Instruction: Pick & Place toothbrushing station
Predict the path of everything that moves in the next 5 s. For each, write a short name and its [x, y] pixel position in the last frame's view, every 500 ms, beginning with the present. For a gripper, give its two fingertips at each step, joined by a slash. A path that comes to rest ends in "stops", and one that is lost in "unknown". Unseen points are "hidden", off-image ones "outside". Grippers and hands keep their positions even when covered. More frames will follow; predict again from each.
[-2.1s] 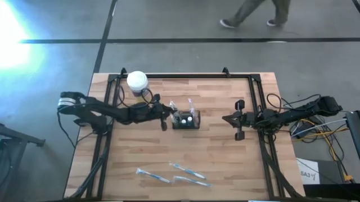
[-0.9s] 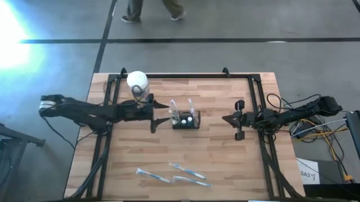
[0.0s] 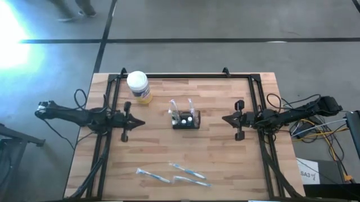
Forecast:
wrapped blue toothbrush: [188, 171] [188, 171] [188, 171] [188, 171] [188, 171] [188, 171] [188, 170] [186, 167] [184, 164] [184, 160] [182, 152]
robot's left gripper: [144, 121]/[143, 122] [140, 120]/[140, 120] [141, 120]/[141, 120] [143, 122]/[143, 122] [144, 123]/[144, 123] [144, 123]/[144, 123] [144, 123]/[144, 123] [144, 123]/[144, 123] [144, 123]/[144, 123] [144, 128]/[144, 128] [148, 129]/[146, 133]
robot's right gripper: [222, 118]/[222, 118] [222, 118]/[222, 117] [222, 118]/[222, 118] [207, 126]/[207, 126] [193, 153]/[193, 152] [187, 169]/[188, 161] [187, 176]/[188, 167] [189, 173]/[190, 167] [188, 163]/[188, 162] [183, 161]/[183, 161] [180, 149]/[180, 149]

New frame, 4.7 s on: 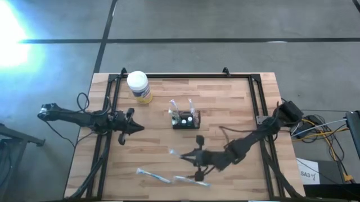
wrapped blue toothbrush: [183, 159] [181, 148] [178, 141] [177, 139] [177, 139] [177, 139] [176, 139] [175, 138] [179, 136] [196, 127] [211, 114]
robot's left gripper: [145, 129]/[144, 130] [152, 130]/[149, 137] [163, 132]/[160, 140] [177, 135]/[175, 143] [179, 139]/[179, 141] [179, 139]/[179, 140] [179, 139]/[179, 140] [179, 138]/[179, 139] [179, 137]/[179, 139] [174, 132]/[172, 142] [154, 131]/[153, 132]
robot's right gripper: [181, 158]/[181, 158] [178, 146]/[178, 145] [173, 138]/[173, 137] [173, 136]/[173, 136] [173, 137]/[173, 136] [170, 140]/[170, 137] [167, 144]/[168, 139] [171, 143]/[172, 139] [171, 141]/[172, 140] [185, 134]/[185, 133] [208, 113]/[208, 113]

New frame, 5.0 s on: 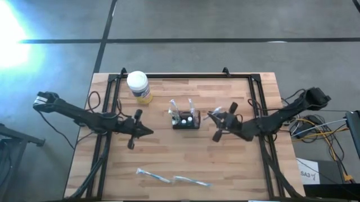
wrapped blue toothbrush: [211, 114] [203, 109] [199, 110] [197, 111] stops
robot's left gripper: [154, 131]/[153, 132] [149, 130]/[148, 131] [149, 131]/[148, 132] [149, 131]/[149, 132] [149, 131]/[149, 132] [149, 132]/[148, 133] [146, 137]/[145, 138] stops
robot's right gripper: [208, 113]/[208, 113] [201, 107]/[201, 107] [196, 107]/[196, 106] [194, 110]/[194, 110] [192, 112]/[194, 109] [196, 107]/[201, 101] [202, 134]/[204, 125] [195, 166]/[197, 157] [190, 187]/[191, 177] [187, 183]/[188, 174] [188, 180]/[189, 173]

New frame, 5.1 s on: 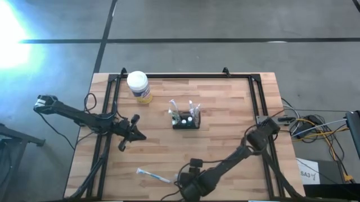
wrapped blue toothbrush: [193, 180] [191, 172] [190, 167] [197, 136] [197, 119] stops
robot's right gripper: [188, 180]/[189, 174] [187, 171]/[187, 171] [184, 166]/[184, 166] [193, 135]/[193, 135] [198, 114]/[198, 114] [200, 114]/[200, 114] [199, 115]/[199, 114] [198, 118]/[198, 118] [197, 119]/[198, 118] [193, 118]/[197, 113] [180, 145]/[183, 138]

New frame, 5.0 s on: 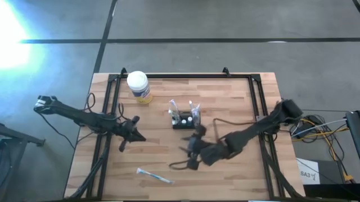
wrapped blue toothbrush: [154, 176] [154, 176] [154, 176] [154, 174] [155, 169] [155, 163] [158, 154] [164, 140] [169, 127] [171, 120] [172, 122]
robot's left gripper: [145, 140]/[145, 140] [140, 132]/[140, 132] [136, 130]/[136, 131] [137, 132]/[136, 132] [137, 132]/[137, 132] [137, 132]/[136, 132] [134, 127]/[134, 128] [139, 124]/[139, 125] [141, 117]/[141, 120] [145, 115]/[145, 117] [155, 113]/[155, 115]
robot's right gripper: [180, 145]/[183, 138] [158, 171]/[158, 165] [155, 181]/[156, 173] [160, 185]/[160, 178] [167, 170]/[168, 164] [167, 167]/[167, 166] [170, 155]/[170, 155] [171, 141]/[171, 141] [175, 131]/[175, 131] [178, 124]/[179, 123] [178, 126]/[178, 125]

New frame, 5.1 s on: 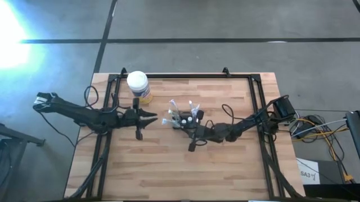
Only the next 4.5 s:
wrapped blue toothbrush: [172, 123] [171, 124] [170, 125] [169, 126] [167, 128] [167, 130] [173, 122] [173, 119] [173, 117] [173, 114]
robot's left gripper: [156, 113]/[156, 116] [161, 113]/[161, 122] [171, 117]/[170, 127] [171, 123]/[170, 125] [167, 125]/[167, 126] [169, 130]/[169, 131] [176, 120]/[176, 120] [179, 118]/[179, 119] [180, 119]/[180, 120] [178, 116]/[179, 122]
robot's right gripper: [178, 126]/[178, 125] [176, 129]/[176, 128] [175, 127]/[176, 126] [175, 127]/[176, 127] [176, 129]/[177, 123] [185, 133]/[185, 128] [186, 132]/[186, 132] stops

